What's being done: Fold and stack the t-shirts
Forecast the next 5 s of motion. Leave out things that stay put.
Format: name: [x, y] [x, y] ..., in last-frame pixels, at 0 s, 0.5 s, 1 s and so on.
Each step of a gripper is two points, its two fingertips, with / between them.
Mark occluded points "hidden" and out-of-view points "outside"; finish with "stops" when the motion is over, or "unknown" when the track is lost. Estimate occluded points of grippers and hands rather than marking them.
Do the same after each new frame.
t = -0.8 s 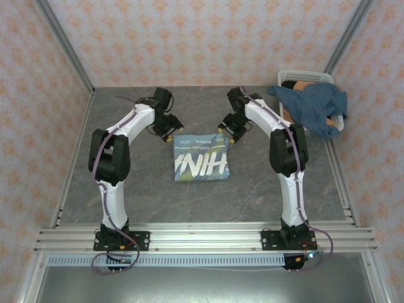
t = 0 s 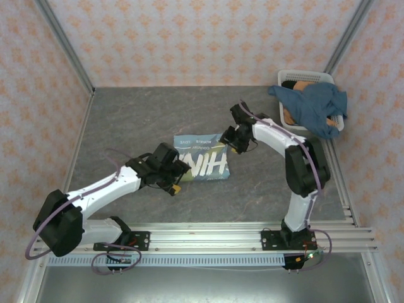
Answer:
folded blue printed t-shirt: [201, 158] [201, 158] [202, 158] [196, 152] [156, 129] [135, 115] [132, 109] stops
robot's left gripper: [179, 187]/[188, 172] [205, 196]/[212, 178] [216, 187]/[221, 170] [218, 174]/[219, 171] [172, 145]/[172, 144] [144, 124]/[145, 123] [139, 132]/[151, 117] [105, 124]/[122, 105] [85, 165]/[108, 151] [107, 154]/[129, 147] [115, 147]/[137, 142]
robot's right gripper: [223, 144]/[232, 149] [222, 148]/[229, 152] [223, 151]/[227, 153] [228, 144]/[234, 149] [241, 150]/[248, 156] [245, 155]/[252, 161] [242, 151]/[252, 160] [262, 119]/[279, 135] [289, 140]/[311, 155] [286, 146]/[307, 156] [279, 142]/[300, 150]

